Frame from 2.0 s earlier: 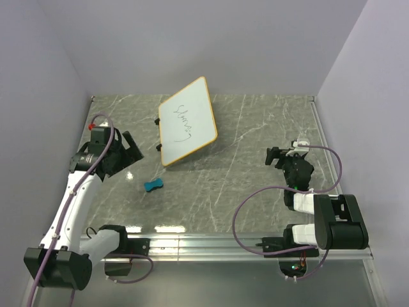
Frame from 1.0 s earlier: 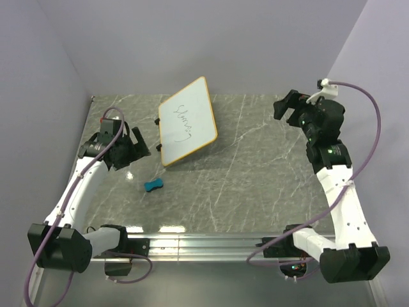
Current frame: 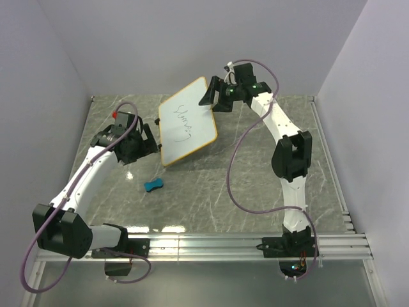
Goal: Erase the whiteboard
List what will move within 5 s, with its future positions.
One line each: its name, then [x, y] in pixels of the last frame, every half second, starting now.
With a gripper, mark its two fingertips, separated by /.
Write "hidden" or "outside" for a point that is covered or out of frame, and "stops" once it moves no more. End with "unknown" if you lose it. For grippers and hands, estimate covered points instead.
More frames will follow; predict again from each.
yellow-framed whiteboard: [187, 122] [185, 122] [208, 126] [236, 129] [230, 148] [227, 137] [229, 102] [224, 114] [221, 115] [223, 119] [223, 120]
blue bone-shaped eraser: [153, 185] [153, 185] [153, 185] [153, 185] [153, 185] [153, 185] [153, 185] [153, 185] [153, 185] [153, 180] [153, 160]
robot's left gripper: [136, 159]/[156, 150] [136, 161]/[156, 152] [139, 162]/[159, 154] [141, 163]/[161, 155] [143, 170]/[163, 163] [143, 172]/[162, 165] [144, 170]/[164, 165] [147, 181]/[166, 179] [144, 184]/[163, 185] [147, 183]/[162, 184] [147, 156]/[163, 150]
robot's right gripper: [199, 104]/[211, 110] [200, 116]/[200, 116] [224, 121]/[224, 121] [257, 120]/[257, 120] [239, 145]/[239, 145] [240, 143]/[240, 143] [242, 99]/[242, 99] [236, 109]/[236, 109] [235, 109]/[235, 109] [236, 112]/[236, 112] [236, 113]/[236, 113]

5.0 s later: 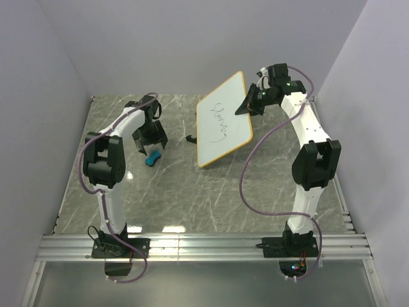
yellow-framed whiteboard: [223, 120] [224, 123] [224, 124] [227, 126] [227, 126] [227, 128] [228, 132] [228, 132] [228, 134] [228, 135] [229, 138]
blue bone-shaped eraser: [153, 158] [154, 158] [158, 157] [162, 160] [162, 160] [162, 161] [163, 161] [165, 162] [169, 156] [171, 146] [166, 142]
robot's left gripper: [147, 155]/[163, 148] [141, 156]/[155, 155] [147, 155]/[160, 154] [150, 158]/[165, 156] [152, 157]/[167, 154] [158, 157]/[174, 157] [154, 158]/[169, 159] [156, 159]/[170, 160] [172, 160]/[172, 160] [162, 155]/[172, 147] [157, 148]/[169, 143]
robot's right gripper: [236, 113]/[236, 113] [237, 116]/[237, 116] [238, 117]/[238, 117] [240, 120]/[240, 120] [240, 120]/[240, 120] [241, 124]/[241, 124] [242, 126]/[242, 126] [242, 127]/[242, 127] [242, 130]/[242, 130] [243, 132]/[243, 132] [243, 133]/[243, 133]

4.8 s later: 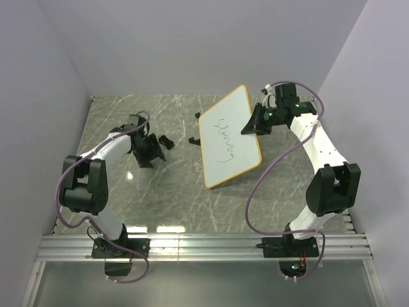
blue bone-shaped eraser: [166, 142] [166, 142] [167, 141] [171, 147] [173, 157] [174, 161] [174, 161] [173, 161] [173, 160] [173, 160] [175, 155]
robot's left gripper: [154, 166]/[165, 159] [158, 143]/[170, 138] [167, 145]/[172, 143] [177, 150]/[181, 147] [167, 163]/[175, 146] [162, 148]/[178, 140] [162, 162]/[179, 159] [169, 168]/[178, 166] [166, 164]/[182, 162] [168, 161]/[180, 160] [175, 158]/[176, 158]
robot's right gripper: [243, 133]/[243, 133] [244, 137]/[244, 137] [244, 140]/[244, 140] stops

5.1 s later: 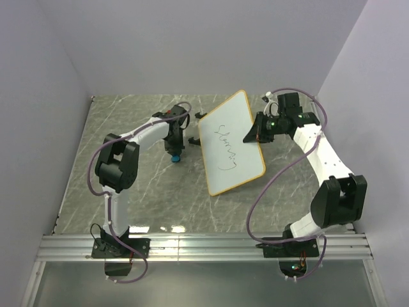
yellow-framed whiteboard: [230, 144] [225, 142] [221, 141] stops
blue bone-shaped eraser: [176, 154] [214, 153] [224, 149] [212, 128] [212, 126] [205, 123] [202, 125] [206, 162] [215, 157] [224, 153] [213, 150]
robot's left gripper: [178, 155]/[179, 155] [224, 146]/[225, 146] [227, 153]/[229, 154] [209, 125]/[211, 125] [213, 128]/[215, 128] [218, 127]/[220, 127] [201, 127]/[203, 127] [212, 161]/[214, 162] [213, 162]/[215, 162] [225, 154]/[227, 154] [210, 151]/[212, 151]
robot's right gripper: [245, 141]/[245, 141] [241, 134]/[241, 134] [236, 137]/[236, 137] [237, 141]/[237, 141] [237, 139]/[237, 139] stops

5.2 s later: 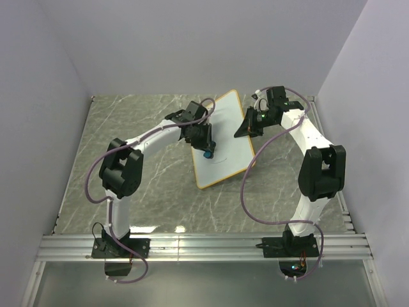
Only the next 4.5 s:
yellow-framed whiteboard: [220, 139] [220, 139] [220, 139] [220, 136] [219, 130] [220, 123] [219, 119] stops
blue bone-shaped eraser: [210, 150] [224, 157] [212, 161] [188, 153] [176, 142] [166, 157] [160, 170] [159, 176] stops
robot's left gripper: [211, 151]/[213, 152] [230, 158]/[232, 158] [212, 164]/[214, 163] [194, 154]/[196, 153] [173, 147]/[176, 146] [165, 153]/[167, 153] [157, 175]/[164, 173] [149, 176]/[169, 172] [141, 134]/[163, 127] [135, 137]/[157, 129]
robot's right gripper: [235, 137]/[235, 137] [235, 137]/[235, 137] [235, 137]/[235, 137] [232, 132]/[232, 132] [231, 124]/[231, 124] [235, 118]/[235, 118] [231, 113]/[233, 115] [233, 109]/[247, 119] [267, 100]/[282, 113] [267, 103]/[282, 115]

